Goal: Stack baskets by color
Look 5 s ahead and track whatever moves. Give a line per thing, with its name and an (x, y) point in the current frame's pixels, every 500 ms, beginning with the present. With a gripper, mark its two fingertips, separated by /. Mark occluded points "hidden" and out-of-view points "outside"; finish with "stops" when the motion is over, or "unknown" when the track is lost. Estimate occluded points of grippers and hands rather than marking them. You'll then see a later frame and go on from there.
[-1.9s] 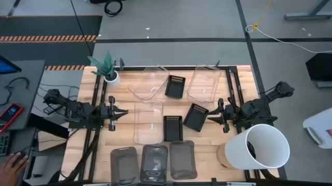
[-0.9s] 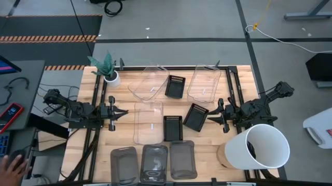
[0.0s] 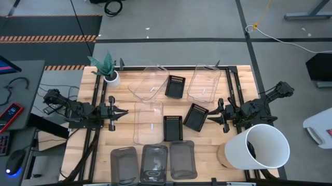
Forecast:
robot's left gripper: (128, 112)/(128, 113) (128, 112)/(128, 113) (128, 112)/(128, 113) (128, 112)/(128, 113) (126, 126)/(126, 126) (130, 135)/(130, 135) (138, 140)/(137, 142) (147, 142)/(147, 147) (152, 138)/(152, 143) (155, 142)/(155, 147) (154, 141)/(155, 146)

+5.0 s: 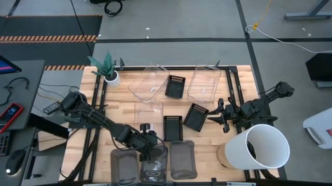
clear plastic basket: (148, 122) (148, 122) (148, 121) (148, 120) (149, 120) (151, 118) (154, 106) (152, 93) (150, 79) (149, 76) (148, 79)
robot's left gripper: (154, 141)/(155, 146) (156, 139)/(157, 144) (157, 138)/(157, 143) (156, 140)/(157, 143) (155, 143)/(155, 144) (155, 142)/(155, 142) (155, 131)/(155, 131) (156, 109)/(156, 109) (146, 95)/(146, 95) (141, 90)/(141, 90) (142, 94)/(142, 94)

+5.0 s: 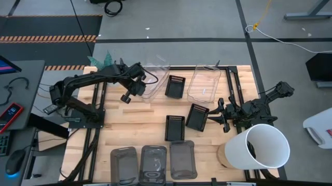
small black basket: (175, 128) (175, 128) (175, 128) (175, 128) (175, 128) (175, 128) (175, 128) (175, 128) (175, 117) (175, 98) (175, 84)
robot's left gripper: (142, 94)/(142, 94) (142, 95)/(142, 96) (143, 90)/(142, 96) (152, 97)/(152, 103) (161, 111)/(162, 116) (172, 110)/(173, 116) (177, 111)/(176, 120) (175, 115)/(174, 119) (174, 108)/(174, 109) (174, 83)/(174, 83) (175, 71)/(175, 71)

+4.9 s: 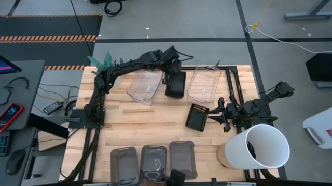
small black basket: (176, 83) (172, 91) (168, 99) (166, 106) stops
small black basket: (175, 87) (172, 93) (168, 99) (166, 106) stops
robot's left gripper: (175, 72)/(175, 72) (174, 75)/(174, 75) (168, 88)/(168, 89) (169, 92)/(168, 95) (172, 95)/(170, 101) (169, 126)/(167, 131) (163, 139)/(163, 145) (159, 143)/(159, 149) (155, 144)/(156, 150) (153, 147)/(153, 148) (152, 144)/(152, 144)

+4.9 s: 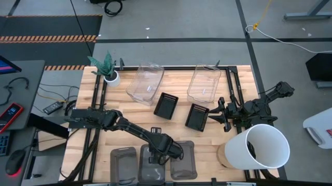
translucent gray basket: (152, 164) (143, 165) (134, 165) (129, 165) (126, 165) (122, 165) (125, 153) (131, 146) (134, 147) stops
translucent gray basket: (125, 166) (125, 166) (125, 166) (124, 166) (123, 166) (122, 165) (125, 153) (131, 147) (134, 147) stops
robot's left gripper: (152, 145)/(152, 146) (154, 143)/(154, 143) (141, 146)/(141, 146) (118, 146)/(118, 146) (119, 151)/(119, 151) (120, 146)/(120, 146) (125, 135)/(125, 135) (130, 127)/(132, 133) (131, 128)/(133, 134) (131, 121)/(133, 126) (132, 119)/(133, 123)

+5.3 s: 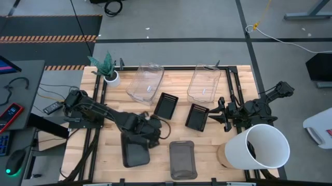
translucent gray basket: (183, 160) (183, 160) (183, 160) (182, 159) (181, 158) (180, 157) (170, 152) (153, 143) (139, 145) (134, 150) (135, 153)
robot's left gripper: (155, 128)/(157, 131) (180, 132)/(181, 136) (184, 136)/(186, 141) (183, 137)/(185, 146) (178, 140)/(180, 146) (176, 142)/(176, 142) (163, 132)/(163, 132) (144, 122)/(145, 123) (126, 126)/(126, 126) (126, 133)/(126, 133) (126, 134)/(127, 136)

